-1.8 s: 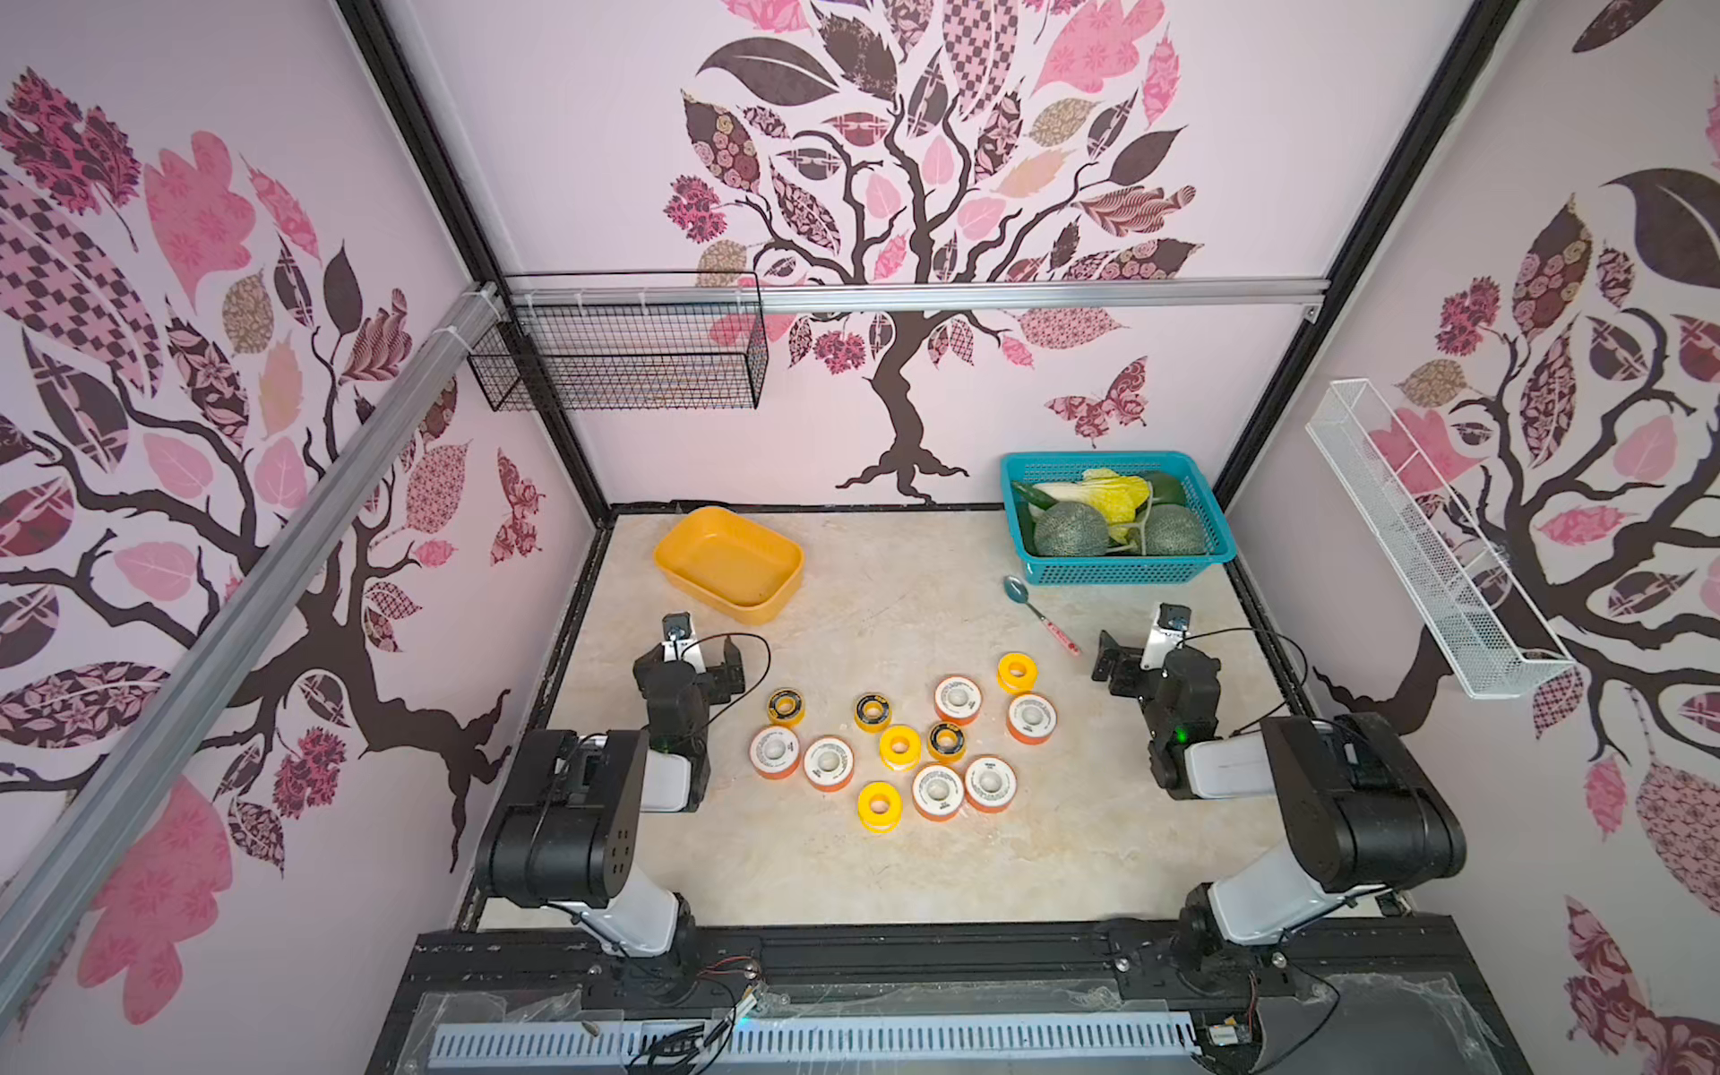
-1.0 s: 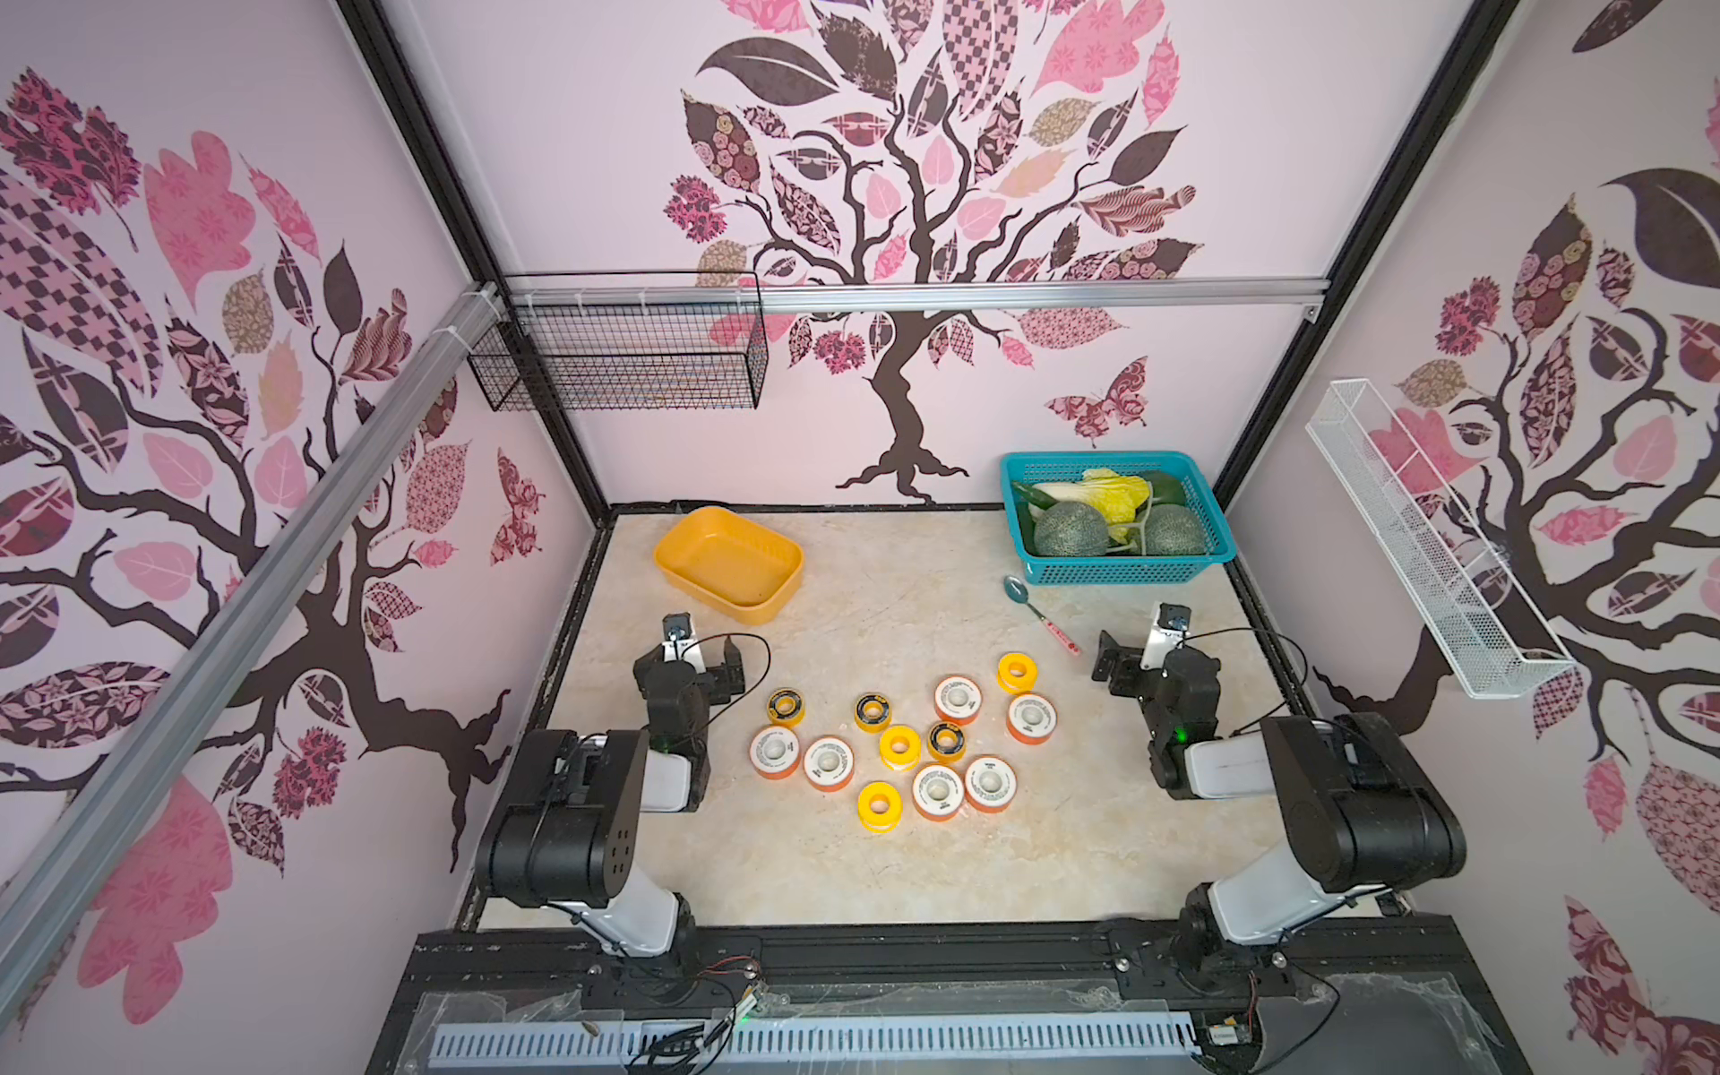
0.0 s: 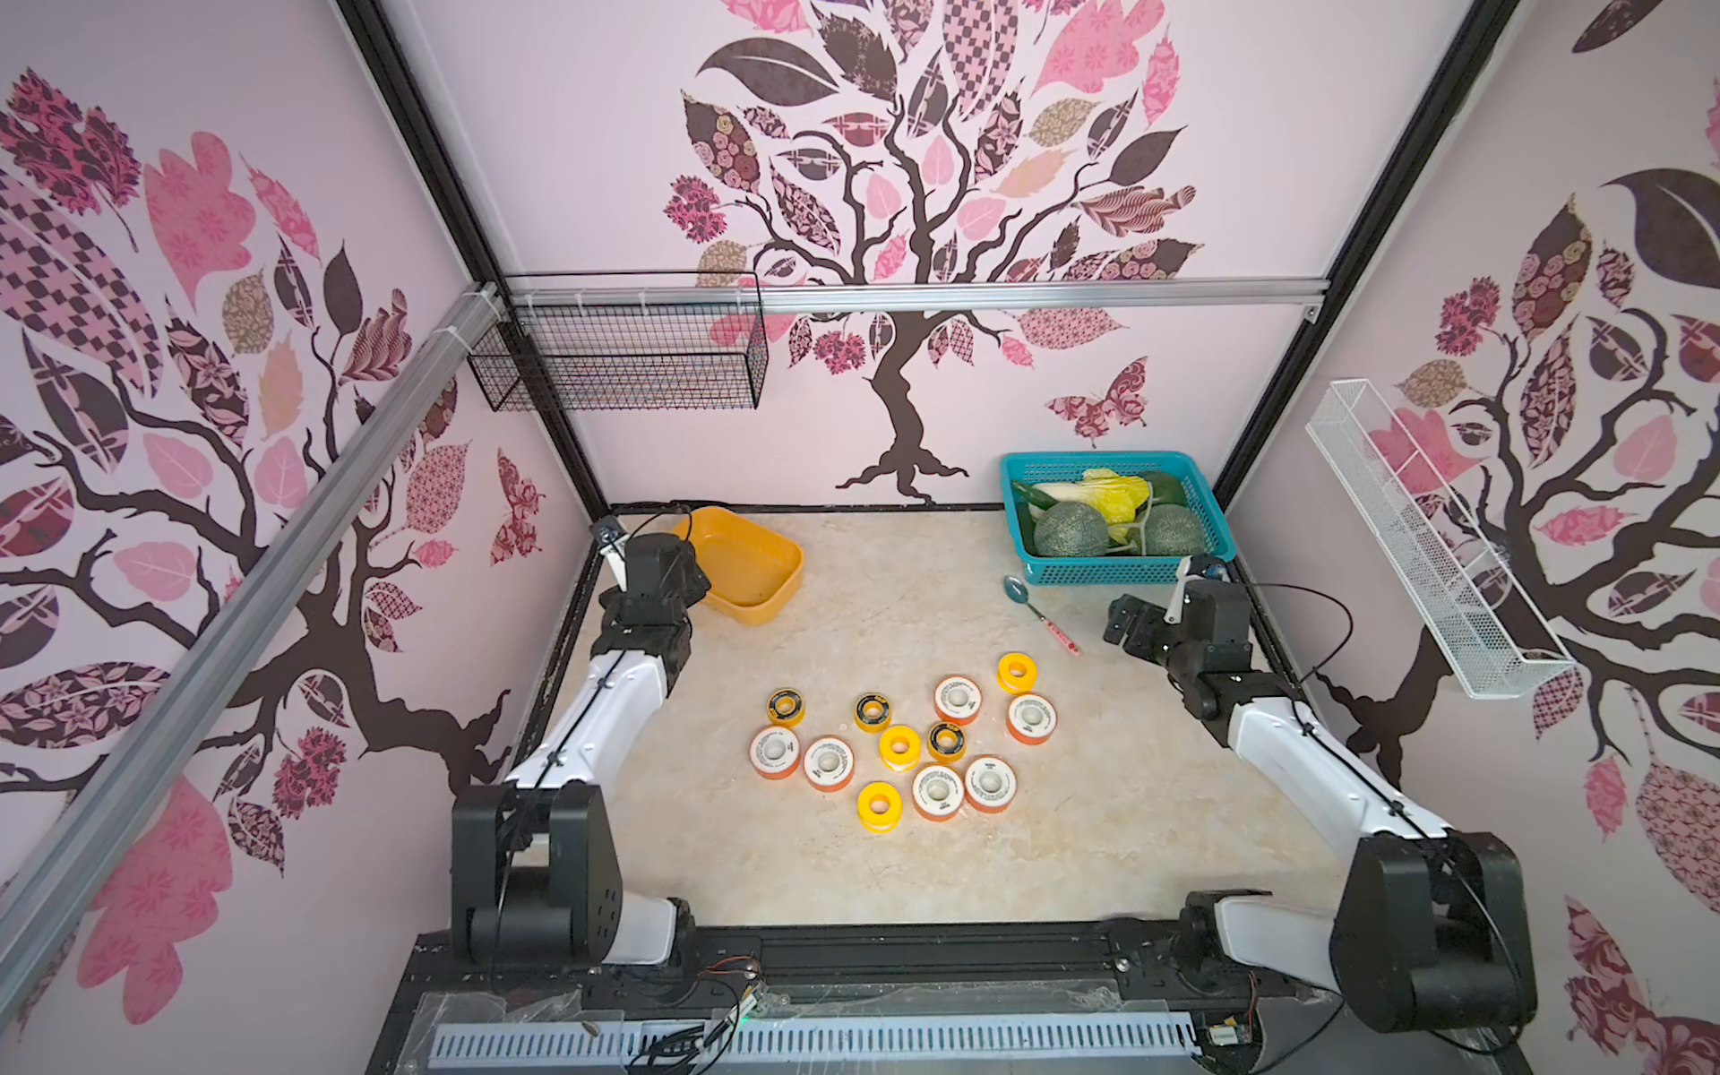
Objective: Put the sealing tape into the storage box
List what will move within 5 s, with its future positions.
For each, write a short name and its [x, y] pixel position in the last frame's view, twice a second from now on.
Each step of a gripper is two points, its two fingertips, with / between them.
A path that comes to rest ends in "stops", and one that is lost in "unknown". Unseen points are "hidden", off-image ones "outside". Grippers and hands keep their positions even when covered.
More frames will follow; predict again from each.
yellow storage box: [728, 562] [728, 562] [728, 562] [754, 566] [802, 574] [851, 583] [884, 594] [896, 604] stops
robot's left gripper: [631, 586]/[678, 556] [661, 596]/[690, 572] [682, 602]/[704, 583] [705, 593]/[714, 586] [750, 589]/[756, 586] [797, 591]/[804, 588] [847, 606]/[855, 605] [847, 630]/[855, 629] [852, 634]/[867, 632] [834, 613]/[865, 609] [753, 623]/[788, 612]
robot's right gripper: [1113, 605]/[1173, 627] [1100, 615]/[1158, 636] [1099, 617]/[1156, 638] [1095, 618]/[1152, 640] [1093, 621]/[1150, 643] [1085, 619]/[1139, 640] [1075, 623]/[1127, 640] [1044, 643]/[1096, 653] [1024, 673]/[1074, 679] [984, 699]/[1034, 690] [939, 714]/[988, 691]

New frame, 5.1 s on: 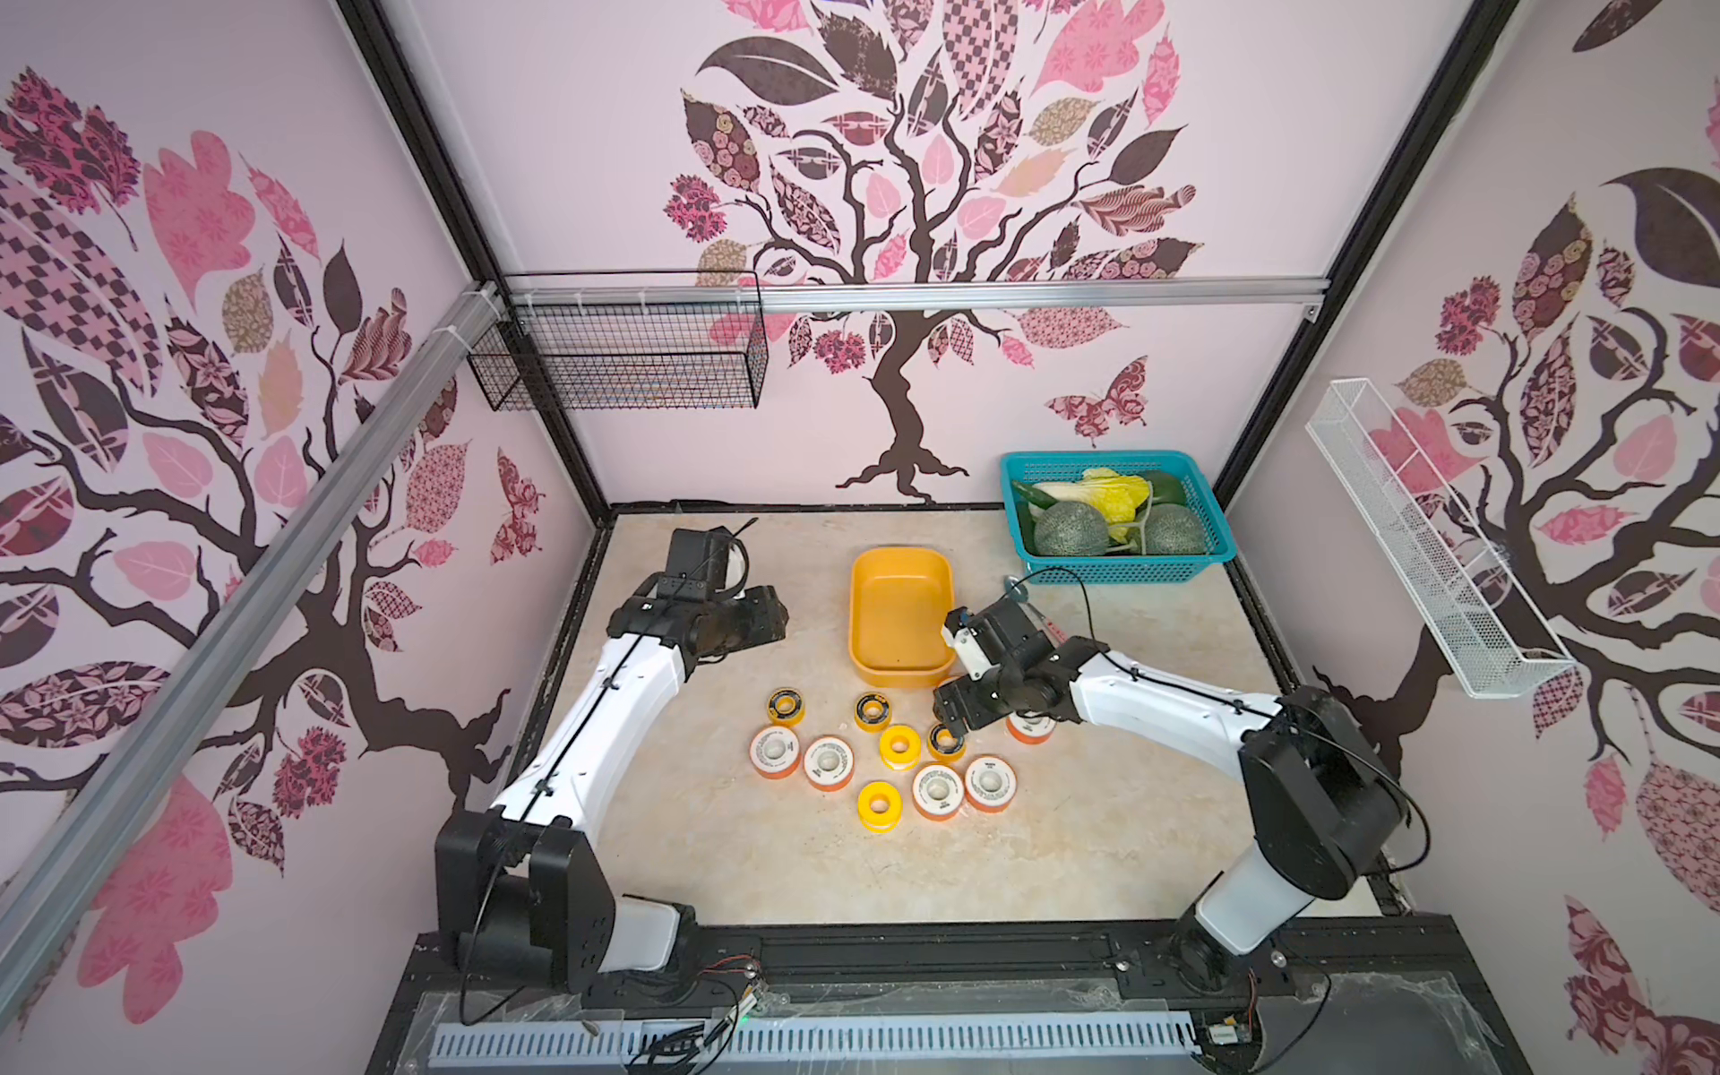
white and orange tape roll: [957, 699] [957, 699] [957, 699] [957, 699] [957, 699] [975, 701] [999, 684] [975, 638] [952, 613] stops
robot's left gripper: [752, 625]/[787, 615] [747, 642]/[783, 634] [743, 641]/[779, 633] [742, 641]/[777, 632] [742, 641]/[777, 633] [746, 644]/[781, 636] [805, 623]/[833, 615] [837, 614]/[852, 610] [854, 612]/[864, 609] [853, 615]/[867, 611] [825, 601]/[849, 599]
robot's right gripper: [937, 712]/[986, 689] [938, 711]/[988, 688] [935, 710]/[983, 688] [936, 707]/[979, 688] [939, 706]/[979, 689] [953, 708]/[993, 691] [973, 683]/[1015, 671] [955, 637]/[996, 625] [927, 617]/[966, 606] stops

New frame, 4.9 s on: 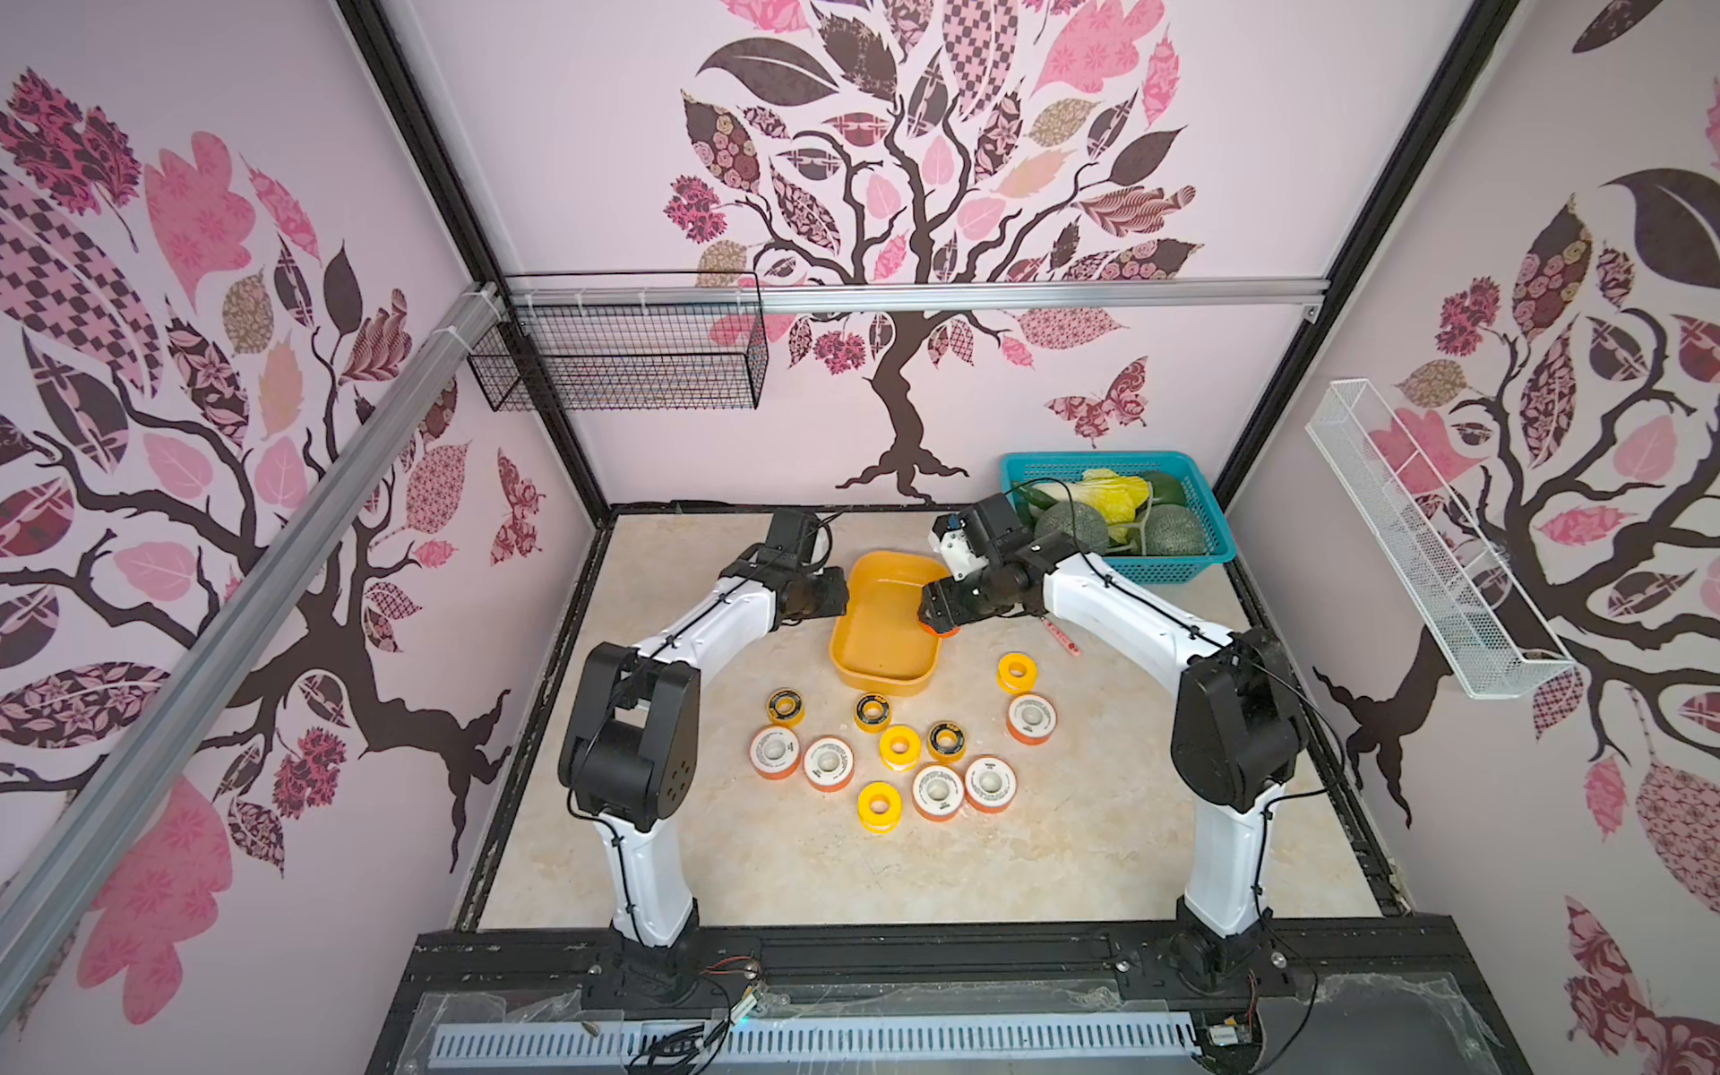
white and orange tape roll: [941, 610] [940, 610] [927, 616] [922, 626] [920, 638] [918, 627] [922, 599] [921, 599] [925, 606] stops
robot's left gripper: [824, 597]/[848, 594] [834, 615]/[846, 614] [841, 620]/[845, 619] [851, 627]/[855, 626] stops
robot's right gripper: [920, 616]/[958, 605] [919, 617]/[958, 606] [912, 618]/[949, 605] [900, 631]/[936, 615] [902, 651]/[938, 630] [900, 639]/[936, 619] [905, 601]/[943, 586] stops

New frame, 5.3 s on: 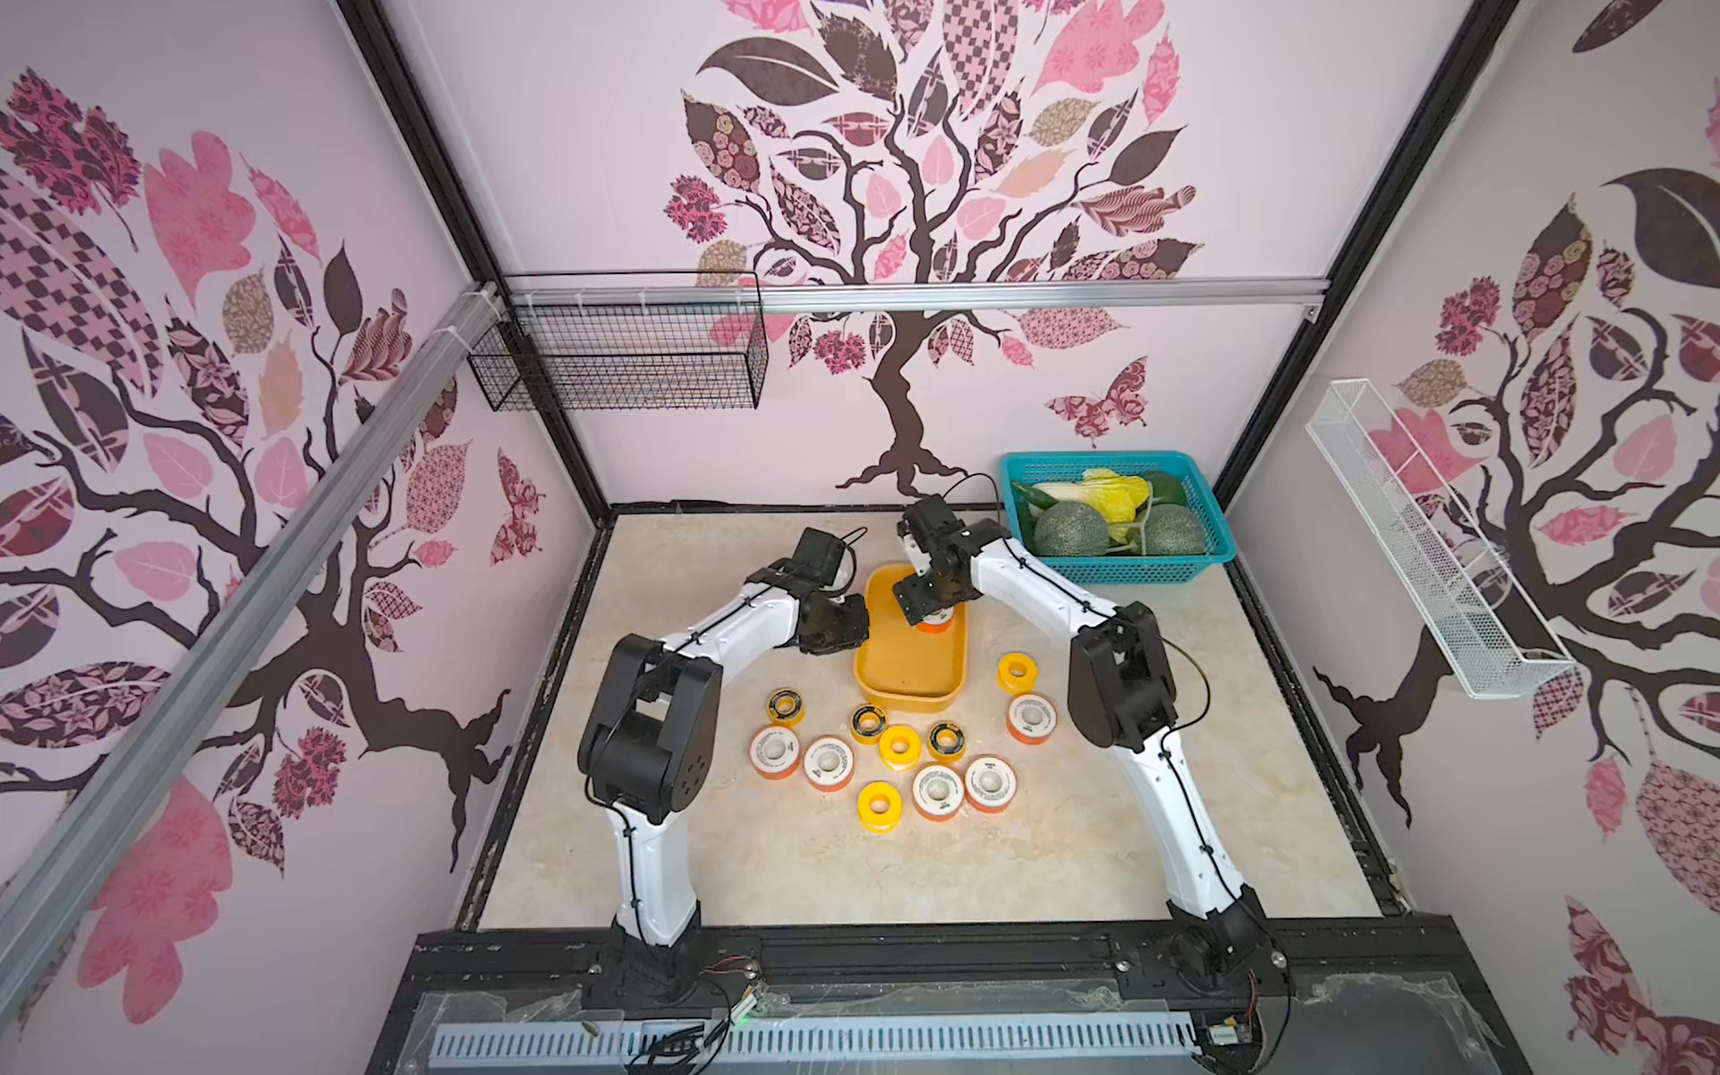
white and orange tape roll: [774, 752] [774, 752] [774, 752] [774, 752] [774, 752] [774, 752] [774, 752] [775, 748] [779, 717] [799, 680] [826, 660]
robot's left gripper: [857, 638]/[864, 637] [859, 626]/[880, 619] [794, 624]/[834, 616] [731, 701]/[792, 689] [737, 742]/[796, 730] [747, 750]/[804, 741] [750, 758]/[804, 750] [751, 756]/[798, 749] [756, 720]/[804, 714] [779, 680]/[827, 675] [805, 660]/[852, 658]
robot's right gripper: [908, 609]/[951, 589] [926, 566]/[971, 556] [973, 605]/[1017, 604] [1011, 655]/[1055, 662] [1006, 658]/[1049, 666] [1004, 657]/[1046, 665] [1003, 657]/[1045, 665] [1002, 658]/[1044, 667] [995, 668]/[1023, 676] [978, 652]/[993, 658] [968, 650]/[977, 653]

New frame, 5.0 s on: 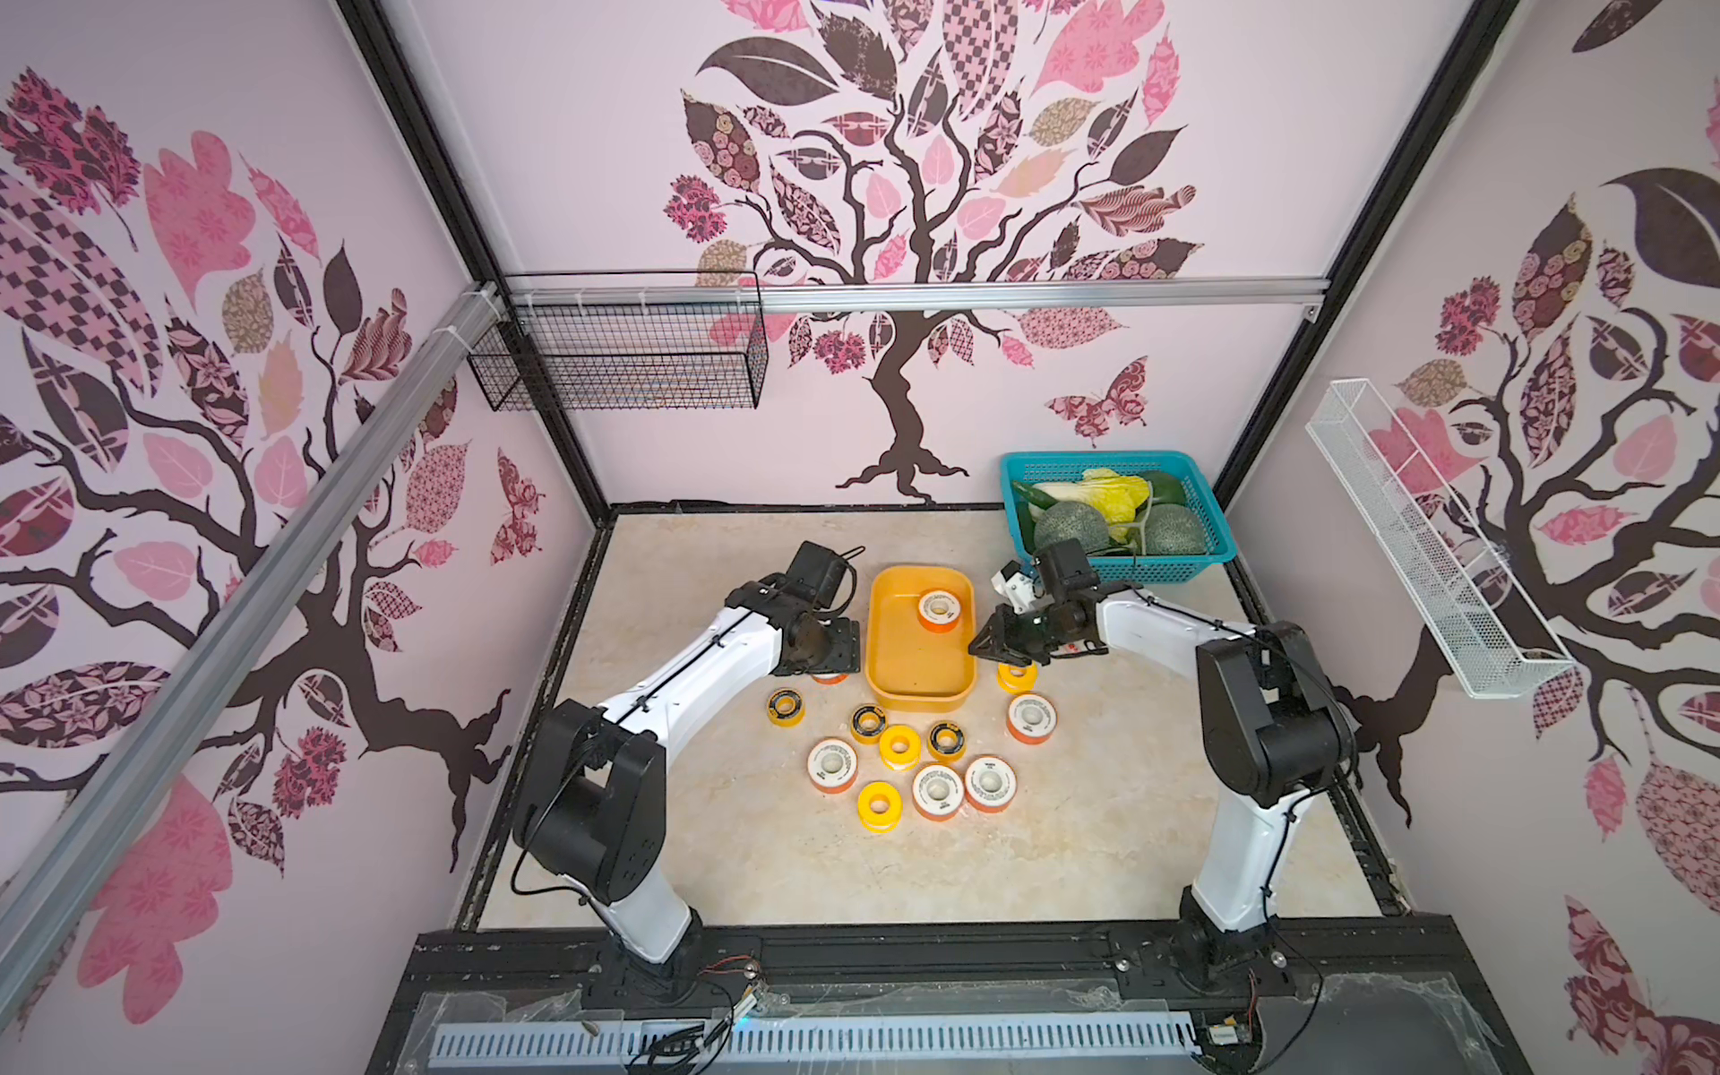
white and orange tape roll: [828, 658] [864, 648] [894, 639] [910, 636] [914, 634] [916, 634] [916, 634] [920, 638] stops
robot's left gripper: [807, 659]/[854, 657] [844, 644]/[890, 645] [876, 640]/[920, 644] [889, 644]/[931, 648] [897, 636]/[938, 639] [895, 640]/[936, 643] [895, 635]/[936, 639] [900, 638]/[942, 643] stops

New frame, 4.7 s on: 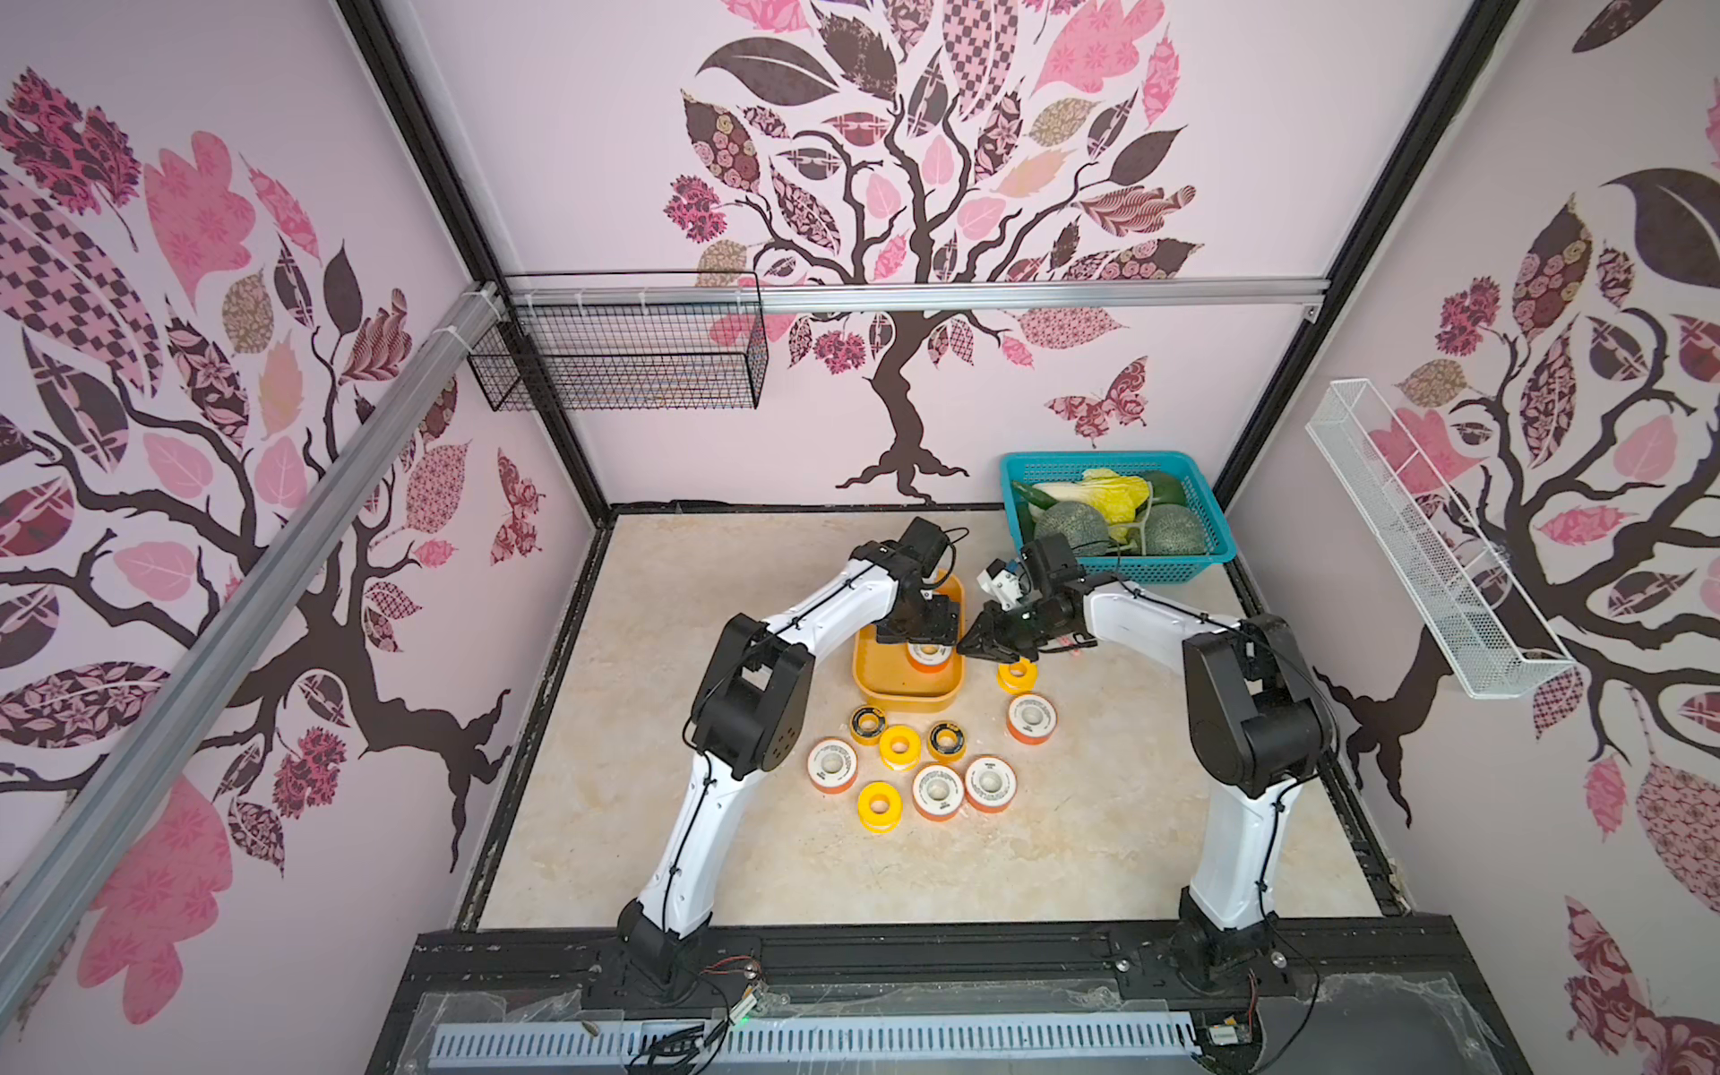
robot's left gripper: [906, 637]/[952, 638] [901, 634]/[947, 634] [887, 612]/[934, 612] [818, 618]/[870, 619] [792, 643]/[846, 648] stops
robot's right gripper: [956, 650]/[963, 653] [954, 650]/[965, 654] [958, 629]/[979, 635] [992, 629]/[1023, 632] [1023, 682]/[1061, 682] [1013, 705]/[1067, 699] [1006, 724]/[1064, 715] [1008, 729]/[1058, 721] [1003, 723]/[1053, 714] [1006, 722]/[1050, 714] [1000, 700]/[1044, 693]

